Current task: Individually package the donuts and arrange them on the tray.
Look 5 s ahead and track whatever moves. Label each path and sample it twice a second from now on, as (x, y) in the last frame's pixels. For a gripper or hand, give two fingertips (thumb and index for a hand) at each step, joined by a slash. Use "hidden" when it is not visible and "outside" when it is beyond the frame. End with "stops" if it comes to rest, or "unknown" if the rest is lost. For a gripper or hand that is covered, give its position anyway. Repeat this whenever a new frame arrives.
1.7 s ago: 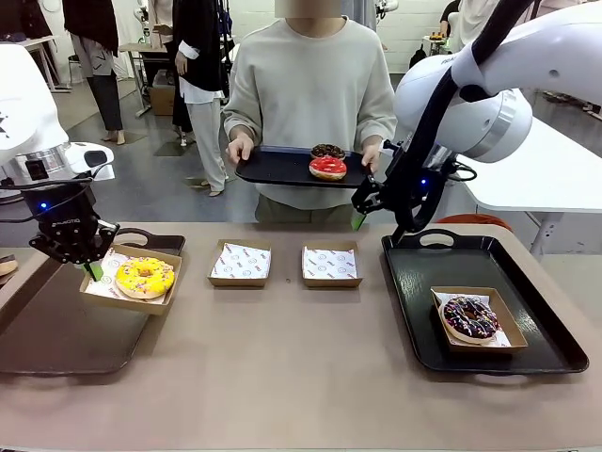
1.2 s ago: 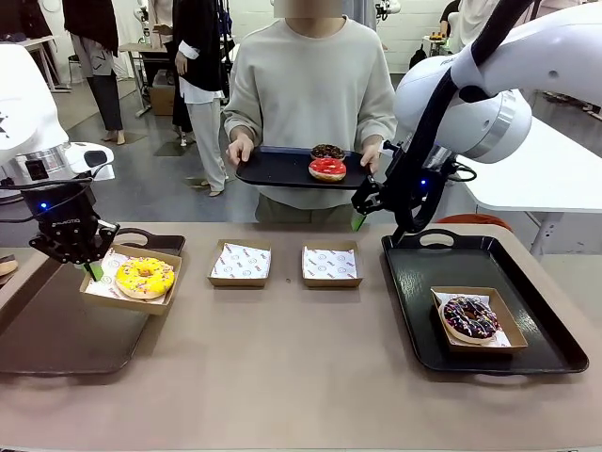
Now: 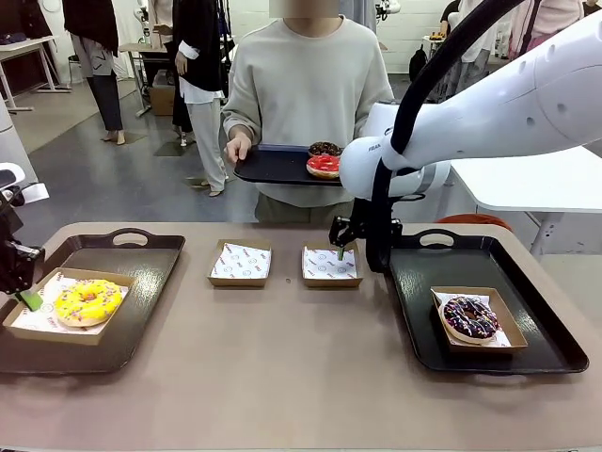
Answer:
yellow sprinkled donut: (87, 302) (93, 309) (99, 315) (105, 318) (109, 320) (111, 321) (109, 326) stops
paper-lined cardboard box: (70, 306) (75, 312) (82, 317) (89, 320) (94, 322) (96, 324) (95, 330) stops
paper-lined cardboard box: (331, 265) (331, 265) (331, 265) (331, 265) (331, 265) (331, 265) (331, 265) (328, 264) (327, 260) (326, 238) (325, 215)
hand on the left: (242, 158)/(235, 164) (242, 158)/(235, 164) (242, 158)/(235, 164) (242, 158)/(235, 164) (242, 158)/(235, 164) (241, 158)/(234, 164) (241, 158)/(234, 164) (239, 158)/(232, 164) (239, 159)/(232, 164) (260, 154)/(263, 151) (281, 149)/(294, 137)
robot's left gripper: (35, 308)/(34, 308) (39, 314)/(38, 315) (48, 318)/(48, 318) (55, 318)/(54, 318) (60, 321)/(60, 321) (73, 324)/(52, 325) (77, 324)/(46, 325) (85, 318)/(39, 321) (100, 299)/(55, 312) (49, 245)/(32, 285) outside
robot's right gripper: (378, 259)/(341, 257) (374, 262)/(337, 260) (374, 261)/(337, 259) (374, 261)/(337, 259) (374, 262)/(337, 260) (367, 264)/(344, 263) (364, 265)/(346, 264) (355, 265)/(355, 265) (355, 251)/(355, 251) (362, 216)/(362, 216) (357, 206)/(357, 206)

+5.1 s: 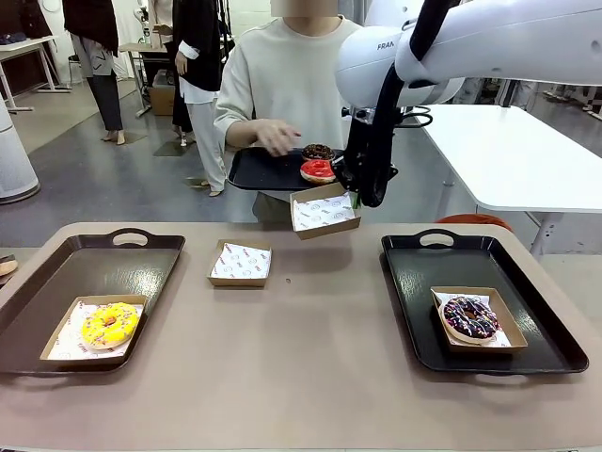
chocolate donut with golden sprinkles: (318, 153) (313, 151) (309, 149) (319, 190) (320, 212) (319, 215) (320, 214) (345, 211) (395, 218) (433, 239) (437, 247)
red glazed donut: (319, 171) (318, 172) (317, 172) (317, 173) (317, 175) (309, 177) (302, 179) (301, 180) (308, 180) (320, 178) (324, 175)
paper-lined cardboard box: (325, 211) (325, 211) (325, 211) (325, 212) (325, 213) (325, 214) (326, 213) (350, 210) (403, 218) (443, 239) (447, 246)
small black serving tray: (295, 170) (295, 171) (294, 172) (293, 173) (292, 175) (283, 177) (275, 179) (275, 180) (283, 179) (297, 178) (300, 175)
hand on the left: (285, 148)/(300, 135) (287, 153)/(306, 141) (290, 158)/(313, 146) (325, 185)/(323, 195) (309, 173)/(295, 190) (256, 171)/(243, 182) (218, 175)/(208, 180) (216, 175)/(206, 179) (222, 174)/(213, 178) (236, 172)/(226, 177) (239, 169)/(230, 175)
hand on the right: outside outside outside outside outside outside (340, 174)/(348, 180) (338, 176)/(349, 181) (345, 175)/(355, 181) (357, 172)/(367, 180) (359, 169)/(371, 178)
robot's left gripper: outside outside outside outside outside outside outside outside (75, 196)/(46, 234) (150, 210)/(110, 232) (197, 222)/(155, 233)
robot's right gripper: (356, 206)/(356, 206) (355, 207)/(355, 207) (355, 207)/(354, 207) (355, 207)/(354, 207) (355, 207)/(354, 207) (355, 207)/(354, 207) (355, 207)/(354, 207) (377, 199)/(377, 199) (447, 217)/(446, 217) (474, 236)/(474, 235) (479, 247)/(478, 247)

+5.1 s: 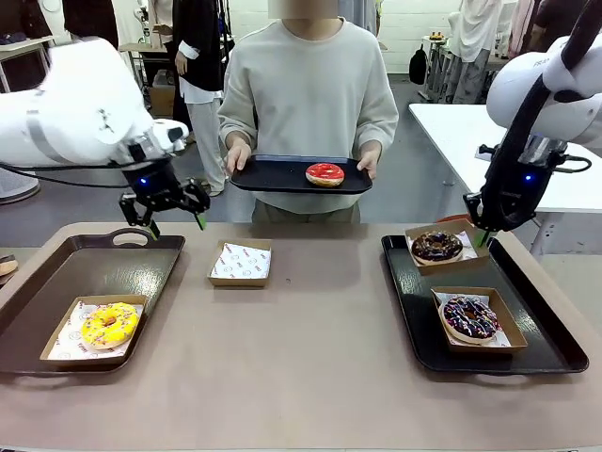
chocolate donut with golden sprinkles: (437, 248) (437, 245) (437, 245) (436, 246) (428, 253) (423, 258) (426, 258) (426, 260) stops
paper-lined cardboard box: (447, 247) (447, 245) (447, 245) (445, 246) (437, 252) (431, 256) (432, 257) (433, 258) (434, 261) stops
robot's left gripper: (204, 229)/(161, 238) (226, 256)/(185, 257) (232, 258)/(192, 258) (231, 259)/(191, 258) (226, 257)/(186, 257) (221, 256)/(181, 256) (226, 260)/(187, 260) (230, 260)/(192, 260) (218, 264)/(210, 264) (221, 264)/(211, 265) (217, 264)/(217, 264)
robot's right gripper: (478, 244)/(478, 244) (478, 242)/(478, 242) (478, 242)/(478, 242) (478, 242)/(478, 242) (471, 249)/(471, 249) (461, 253)/(460, 253) (464, 252)/(464, 252) (462, 256)/(462, 256) (468, 257)/(456, 255) (479, 255)/(446, 251) (484, 250)/(445, 243)

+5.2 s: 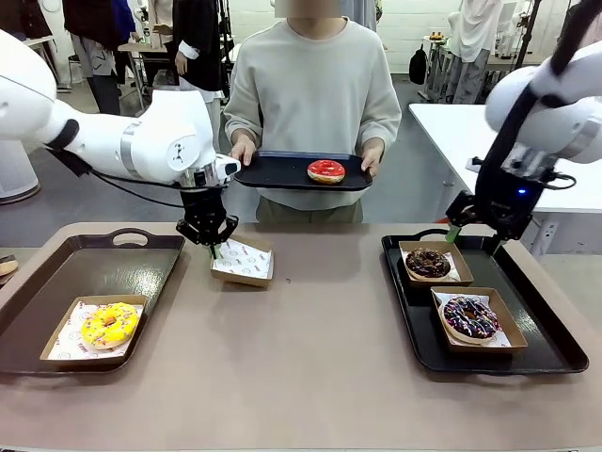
red glazed donut: (326, 171) (325, 170) (321, 170) (319, 171) (317, 162) (295, 182) (267, 210) (271, 212) (263, 212) (215, 220) (141, 232)
paper-lined cardboard box: (243, 261) (247, 228) (258, 211) (264, 208) (265, 208) (265, 210) (265, 212) (265, 211) (256, 212) (206, 219) (130, 230)
small black serving tray: (303, 171) (302, 170) (299, 170) (297, 170) (297, 171) (299, 172) (301, 172) (298, 173) (290, 176) (291, 177) (297, 176)
hand on the left: (246, 164)/(236, 169) (246, 161)/(234, 167) (260, 148)/(267, 141) (297, 169)/(314, 168) (304, 169)/(322, 166) (276, 187)/(291, 188) (242, 212)/(253, 219) (256, 165)/(248, 173) (240, 164)/(232, 171) (232, 168)/(225, 175) (233, 168)/(227, 177)
hand on the right: (363, 169)/(373, 176) (362, 169)/(371, 175) (358, 169)/(367, 175) (356, 169)/(365, 175) (356, 169)/(366, 175) (358, 169)/(367, 176) (360, 169)/(369, 176) (356, 170)/(366, 177) (349, 173)/(359, 179) (349, 173)/(359, 179) (354, 171)/(363, 176)
robot's left gripper: (216, 258)/(216, 258) (218, 223)/(218, 223) (230, 202)/(229, 202) (237, 200)/(237, 200) (237, 200)/(237, 200) (237, 200)/(237, 200) (237, 200)/(236, 200) (237, 200)/(236, 200) (236, 200)/(236, 200) (169, 206)/(168, 206) (75, 222)/(74, 222)
robot's right gripper: (487, 252)/(449, 241) (548, 255)/(531, 224) outside outside stops

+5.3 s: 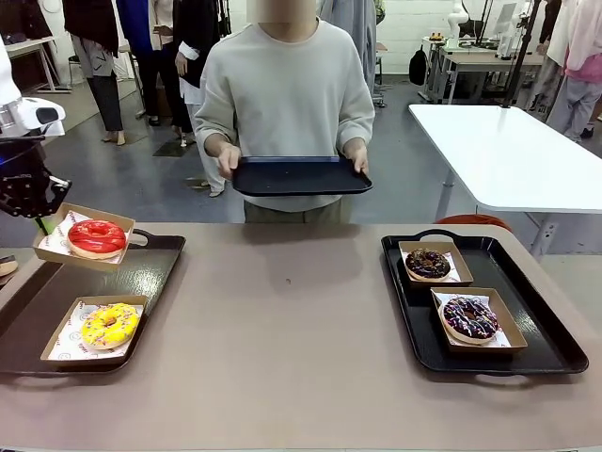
red glazed donut: (97, 239) (99, 238) (103, 242) (133, 260) (136, 261) (139, 262) stops
paper-lined cardboard box: (85, 237) (87, 236) (90, 239) (124, 259) (127, 260) (130, 261) (132, 262) (131, 264) stops
small black serving tray: (301, 176) (356, 165) (399, 154) (418, 145) (442, 149) (467, 154) (488, 158) (499, 164) (510, 169) (519, 173) (520, 173)
hand on the left: (233, 168)/(229, 178) (293, 164)/(294, 174) (354, 158)/(351, 167) (403, 153)/(402, 162) (436, 162)/(434, 169) (470, 170)/(465, 177) (499, 177)/(494, 183) (511, 180)/(508, 187) (522, 183)/(522, 191) (531, 186)/(533, 194) (531, 186)/(533, 194)
hand on the right: (357, 170)/(366, 175) (390, 151)/(403, 155) (407, 137)/(423, 140) (410, 126)/(424, 127) (424, 131)/(437, 132) (438, 136)/(450, 137) (451, 140)/(463, 142) (465, 145)/(474, 145) (479, 150)/(485, 148) (490, 154)/(494, 151) (490, 154)/(494, 151)
robot's left gripper: (49, 232)/(49, 232) (51, 232)/(50, 232) (54, 235)/(54, 235) (92, 255)/(91, 255) (101, 253)/(100, 253) (104, 256)/(103, 256) (105, 260)/(105, 260) (120, 258)/(85, 258) (120, 258)/(84, 258) (107, 245)/(63, 245) (76, 257)/(24, 257)

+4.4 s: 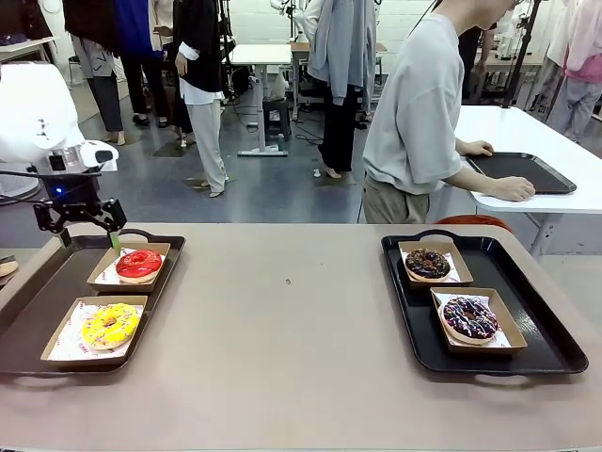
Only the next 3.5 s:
robot's left gripper: (113, 246)/(70, 247) (80, 254)/(29, 254) (75, 259)/(23, 259) (36, 213)/(4, 238) outside outside outside outside

